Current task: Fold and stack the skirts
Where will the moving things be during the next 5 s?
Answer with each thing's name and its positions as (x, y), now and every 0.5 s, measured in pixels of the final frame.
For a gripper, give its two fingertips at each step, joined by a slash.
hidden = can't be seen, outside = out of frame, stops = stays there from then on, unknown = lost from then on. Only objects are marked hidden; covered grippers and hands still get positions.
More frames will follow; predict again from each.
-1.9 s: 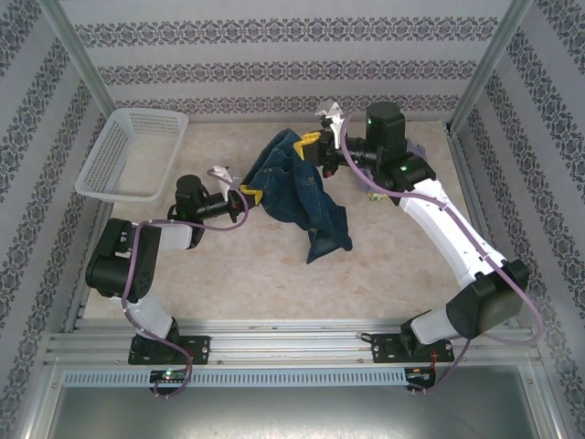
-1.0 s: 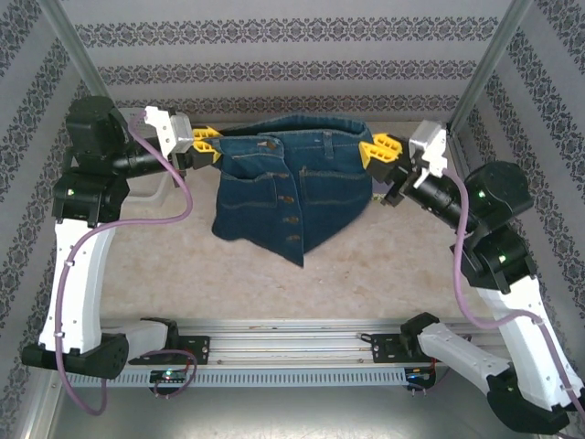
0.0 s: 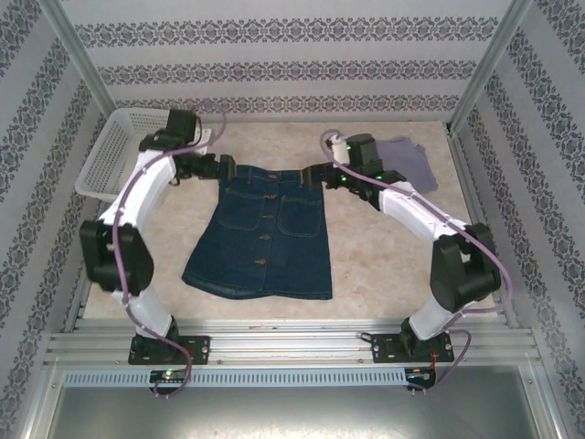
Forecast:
blue denim skirt: (265, 240) (265, 240) (270, 247) (260, 225) (258, 220) (254, 225) (253, 221) (257, 214) stops
robot's left gripper: (199, 173)/(229, 172) (214, 257)/(241, 242) (197, 266)/(225, 250) (204, 181)/(229, 170) (212, 165)/(237, 153) (216, 181)/(238, 166) (200, 186)/(221, 171) (223, 170)/(247, 160) (182, 197)/(213, 186) (158, 261)/(184, 239) (172, 277)/(191, 256)
robot's right gripper: (305, 174)/(332, 169) (278, 181)/(301, 182) (308, 210)/(333, 218) (297, 202)/(325, 208) (282, 157)/(306, 163) (288, 157)/(311, 168) (312, 155)/(332, 171) (333, 158)/(356, 173) (329, 231)/(352, 244) (317, 251)/(331, 260) (328, 248)/(335, 254)

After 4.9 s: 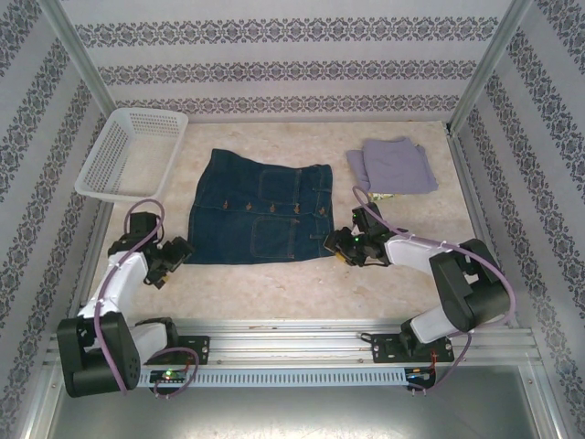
blue denim skirt: (258, 211) (257, 210) (254, 210) (258, 201) (262, 207) (264, 219) (266, 230) stops
robot's left gripper: (168, 275)/(188, 254) (181, 272)/(195, 255) (187, 262)/(187, 261) (175, 231)/(175, 230) (185, 167)/(185, 167) (213, 175)/(214, 174) (201, 211)/(202, 210) (202, 185)/(203, 185) (182, 191)/(208, 174) (207, 258)/(229, 236) (217, 253)/(236, 231)
robot's right gripper: (326, 246)/(335, 254) (328, 248)/(328, 248) (328, 245)/(328, 245) (334, 229)/(335, 229) (343, 178)/(344, 179) (337, 187)/(337, 187) (349, 217)/(350, 217) (350, 213)/(350, 213) (343, 194)/(368, 208) (292, 222)/(317, 230) (294, 227)/(320, 236)

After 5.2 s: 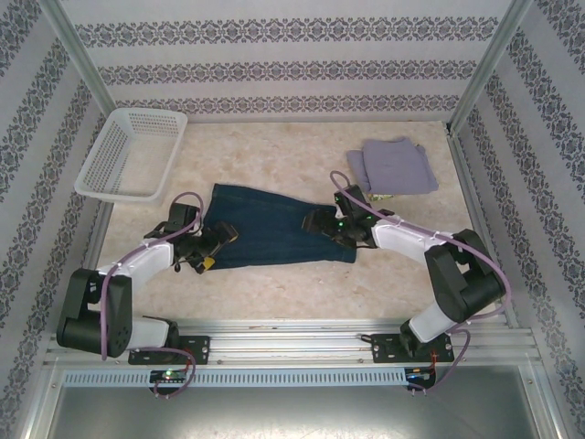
robot's left gripper: (213, 260)/(233, 239) (202, 243)/(223, 223) (235, 215)/(255, 196) (228, 202)/(249, 186) (210, 221)/(233, 204) (196, 215)/(222, 202) (188, 213)/(215, 200) (209, 211)/(233, 196) (209, 232)/(234, 217) (209, 235)/(234, 220) (212, 235)/(236, 220)
robot's right gripper: (308, 227)/(333, 239) (311, 223)/(336, 234) (298, 195)/(321, 206) (310, 190)/(333, 204) (309, 215)/(334, 226) (352, 222)/(376, 233) (337, 239)/(351, 247) (336, 229)/(351, 239) (336, 229)/(349, 240) (321, 225)/(328, 231) (337, 218)/(339, 219)

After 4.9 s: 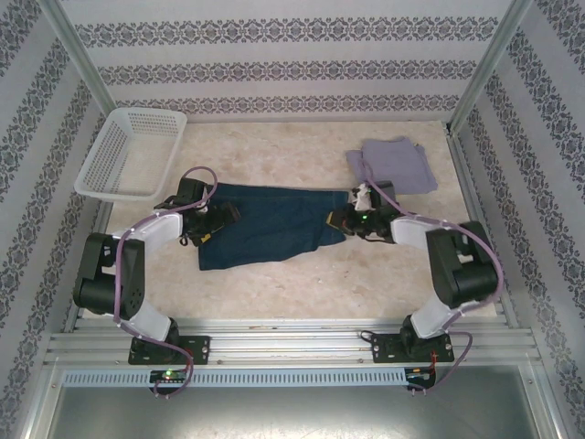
blue denim skirt: (267, 224) (307, 217) (297, 219) (290, 218) (288, 218) (288, 218) (291, 219) (298, 221) (294, 227) (291, 232) (288, 236)
robot's left gripper: (210, 235)/(234, 219) (237, 233)/(260, 217) (258, 228)/(277, 211) (240, 234)/(258, 214) (223, 224)/(242, 204) (233, 220)/(254, 207) (256, 219)/(261, 216) (272, 220)/(273, 219) (266, 229)/(269, 227) (222, 195)/(248, 187) (269, 225)/(290, 212)
robot's right gripper: (328, 221)/(330, 222) (365, 208)/(367, 208) (305, 200)/(307, 201) (282, 202)/(286, 204) (275, 189)/(294, 195) (289, 187)/(314, 193) (296, 206)/(320, 213) (304, 189)/(329, 192) (304, 215)/(329, 217) (307, 219)/(335, 224) (319, 215)/(340, 219)

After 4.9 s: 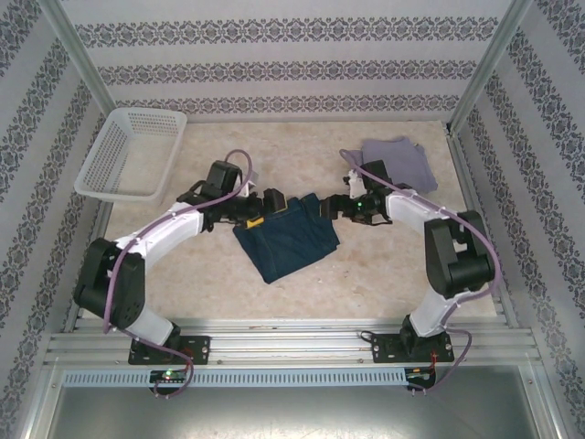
blue denim skirt: (288, 236) (288, 237) (286, 238) (286, 238) (283, 238) (295, 224) (328, 182) (365, 148) (389, 151) (393, 158) (393, 158)
robot's left gripper: (263, 218)/(285, 206) (269, 243)/(290, 229) (266, 245)/(288, 232) (261, 244)/(284, 232) (260, 244)/(284, 233) (258, 239)/(282, 228) (238, 209)/(263, 196) (241, 209)/(265, 193) (233, 208)/(258, 192) (153, 206)/(185, 190) (139, 219)/(170, 210)
robot's right gripper: (323, 213)/(346, 217) (306, 225)/(324, 229) (292, 230)/(306, 235) (322, 221)/(340, 227) (291, 228)/(306, 233) (302, 230)/(303, 231) (343, 171)/(345, 170) (374, 128)/(375, 128) (408, 152)/(412, 153) (421, 139)/(454, 142) (406, 211)/(435, 221)

